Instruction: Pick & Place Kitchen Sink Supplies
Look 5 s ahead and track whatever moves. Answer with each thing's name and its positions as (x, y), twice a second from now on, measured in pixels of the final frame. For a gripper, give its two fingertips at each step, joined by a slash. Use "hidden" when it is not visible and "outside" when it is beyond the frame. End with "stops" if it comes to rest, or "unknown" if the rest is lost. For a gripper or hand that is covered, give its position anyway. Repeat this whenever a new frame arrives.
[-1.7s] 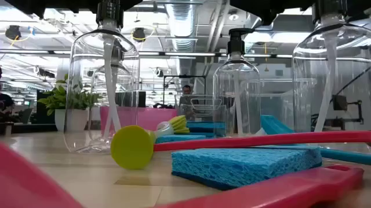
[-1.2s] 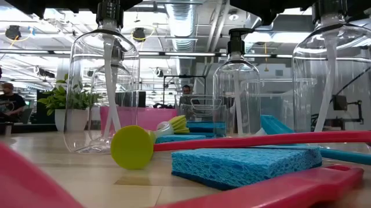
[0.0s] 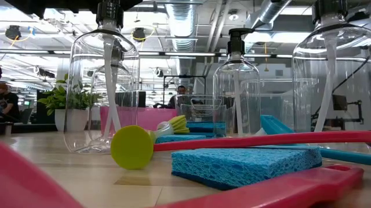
left gripper: (119, 10)/(128, 7) (103, 12)/(128, 8) (88, 13)/(128, 10) (81, 21)/(125, 16) (85, 29)/(119, 23) (89, 29)/(119, 24) (96, 34)/(120, 28) (94, 44)/(122, 38) (93, 49)/(123, 44) (95, 55)/(125, 50) (97, 61)/(127, 55)

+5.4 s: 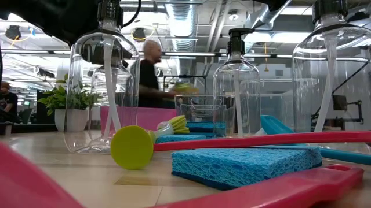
clear pump bottle: (113, 95) (113, 95) (113, 95) (113, 95) (113, 95) (113, 94) (112, 91) (116, 75) (120, 55) (128, 61) (136, 73)
left gripper: (98, 66)/(128, 62) (98, 66)/(128, 64) (98, 66)/(128, 64) (99, 66)/(128, 63) (104, 64)/(125, 62) (109, 61)/(123, 60) (109, 59)/(123, 58) (107, 43)/(121, 41) (105, 23)/(119, 20) (113, 32)/(127, 30) (123, 48)/(138, 46)

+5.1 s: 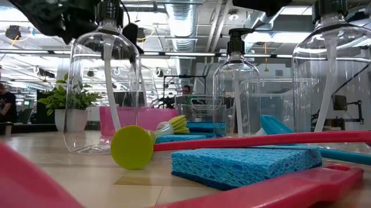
clear pump bottle: (137, 75) (139, 84) (141, 94) (142, 98) (142, 98) (142, 98) (142, 99) (141, 100) (150, 105) stops
left gripper: (125, 51)/(140, 50) (129, 61)/(142, 59) (132, 71)/(145, 69) (133, 75)/(146, 73) (133, 75)/(146, 73) (133, 75)/(146, 73) (133, 75)/(147, 73) (130, 76)/(149, 73) (123, 77)/(151, 73) (121, 69)/(151, 63) (119, 64)/(147, 54)

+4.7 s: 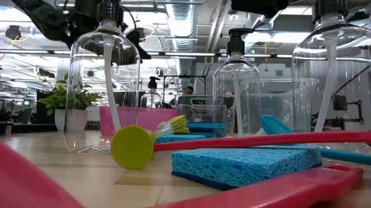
clear pump bottle: (104, 79) (104, 79) (104, 79) (104, 79) (104, 79) (104, 79) (108, 78) (106, 78) (106, 78) (107, 73) (112, 48)
left gripper: (121, 65)/(150, 58) (118, 62)/(144, 51) (116, 60)/(139, 45) (114, 57)/(133, 39) (106, 51)/(128, 36) (107, 51)/(129, 37) (110, 50)/(134, 39) (110, 47)/(133, 39) (113, 44)/(132, 39) (116, 41)/(132, 36) (117, 38)/(132, 34)

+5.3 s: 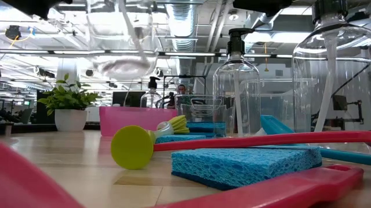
clear pump bottle: (121, 20) (121, 45) (76, 98) (33, 108) (24, 112) (20, 116) (19, 116) (16, 113) (29, 115) (37, 116) (38, 117)
left gripper: outside outside (108, 12)/(117, 17) (100, 21)/(111, 25) (86, 39)/(100, 37) (30, 55)/(46, 45) (0, 78)/(20, 60) (0, 95)/(7, 90) (0, 104)/(11, 99) (0, 112)/(13, 106) (0, 116)/(12, 110)

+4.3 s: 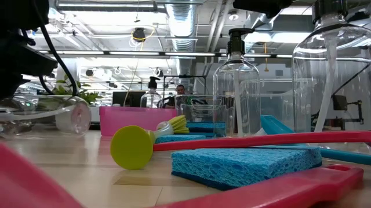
clear pump bottle: (36, 116) (38, 116) (39, 117) (42, 117) (51, 107) (82, 53) (110, 51) (131, 51) (135, 51) (124, 58) (117, 79)
left gripper: (0, 110)/(13, 104) (0, 114)/(12, 108) (0, 118)/(12, 113) (0, 118)/(5, 113) (0, 104)/(9, 92) (31, 59)/(38, 44) (61, 47)/(72, 34) (94, 40)/(103, 30) (106, 42)/(114, 34) (103, 46)/(111, 39) (101, 63)/(110, 60)

